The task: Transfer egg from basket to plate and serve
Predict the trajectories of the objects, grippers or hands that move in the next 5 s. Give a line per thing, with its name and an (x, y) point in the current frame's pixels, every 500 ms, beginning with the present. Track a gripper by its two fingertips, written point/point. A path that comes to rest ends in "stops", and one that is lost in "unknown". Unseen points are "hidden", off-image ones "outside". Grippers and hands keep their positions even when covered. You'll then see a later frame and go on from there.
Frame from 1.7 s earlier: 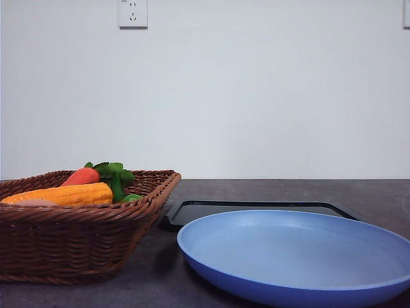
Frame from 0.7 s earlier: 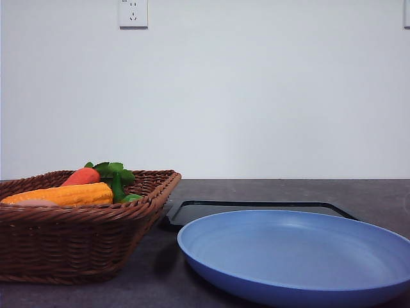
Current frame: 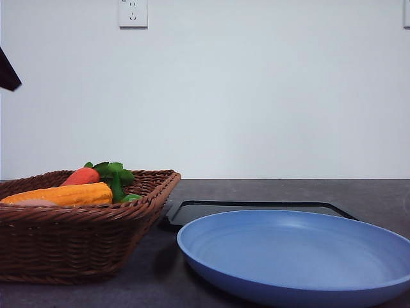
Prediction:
brown egg: (36, 219) (36, 219) (36, 219) (36, 219) (36, 219) hidden hidden hidden (74, 198) (153, 186) (232, 175)
blue plate: (299, 257) (299, 257) (306, 244) (325, 203) (344, 162) (344, 161) (344, 162) (344, 162) (343, 166) (339, 178) (335, 190)
robot's left gripper: (20, 89)/(22, 87) (20, 103)/(39, 86) (20, 103)/(38, 86) (28, 119)/(50, 99) (28, 193)/(42, 198) (34, 227)/(46, 236) (39, 231)/(48, 237) (40, 232)/(46, 236) (93, 169)/(102, 167) (238, 75)/(249, 61) (282, 174)/(298, 173)
robot's right gripper: outside (383, 222)/(402, 235) (368, 253)/(368, 253) outside outside outside outside outside outside outside (408, 182)/(408, 182)

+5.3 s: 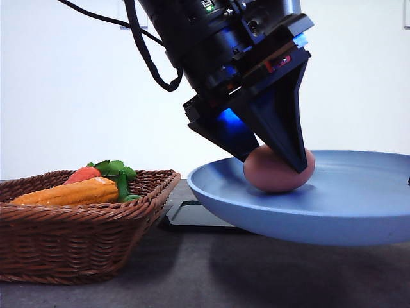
brown egg: (279, 168) (264, 175) (249, 188) (241, 200) (250, 202) stops
blue plate: (333, 197) (310, 194) (282, 194) (264, 203) stops
robot's left gripper: (279, 175)/(306, 174) (265, 57)/(291, 40) outside outside outside outside (60, 96)/(60, 96) (27, 95)/(27, 95) (13, 95)/(13, 95) outside outside
robot's right gripper: (408, 185)/(408, 185) (383, 202)/(383, 202) (345, 201)/(345, 201) (316, 207)/(316, 207) (311, 199)/(324, 210) (362, 132)/(362, 132) (389, 129)/(389, 129) (360, 115)/(360, 115) (350, 122)/(350, 122) (350, 122)/(350, 122) (348, 119)/(348, 119)

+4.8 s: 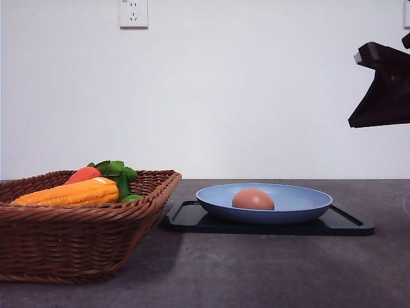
robot's right gripper: (349, 119)/(349, 119) (347, 115)/(347, 115) (347, 113)/(347, 113) (347, 112)/(347, 112) outside outside outside outside stops

